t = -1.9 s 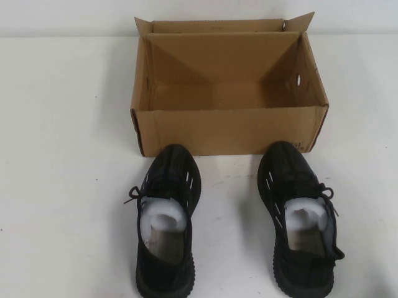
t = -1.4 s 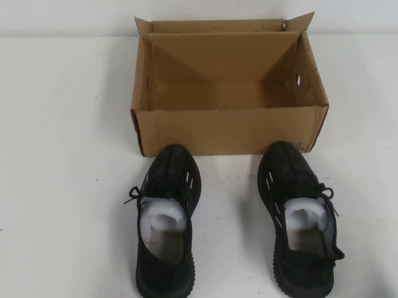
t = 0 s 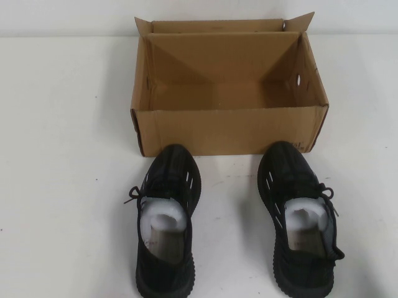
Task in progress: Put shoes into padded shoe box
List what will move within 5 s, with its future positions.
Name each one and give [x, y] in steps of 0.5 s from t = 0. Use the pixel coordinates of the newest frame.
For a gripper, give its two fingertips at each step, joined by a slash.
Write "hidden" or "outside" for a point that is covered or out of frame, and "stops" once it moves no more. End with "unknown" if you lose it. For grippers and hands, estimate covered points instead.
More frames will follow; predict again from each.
black knit sneaker: [299, 220] [299, 220] [299, 220] [299, 220] [299, 220] [299, 220] [299, 220] [299, 220] [302, 223] [297, 209] [286, 174]
robot's right gripper: outside outside outside outside [339, 217]/[342, 200] [311, 202]/[313, 175] [306, 207]/[306, 188] [302, 199]/[302, 185] [305, 196]/[305, 194] [317, 171]/[318, 170] [317, 165]/[317, 165]

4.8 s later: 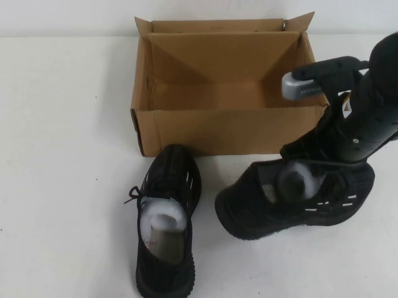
black knit sneaker: [294, 197] [276, 139] [258, 81] [236, 73] [228, 71] [233, 81] [233, 83] stops
robot's right gripper: [318, 167]/[319, 167] [313, 149]/[315, 149] [287, 56]/[289, 56] [245, 38]/[246, 38] [238, 48]/[240, 48] [236, 58]/[237, 58] [235, 60]/[236, 60] [227, 59]/[237, 59] [239, 53]/[262, 51] outside outside

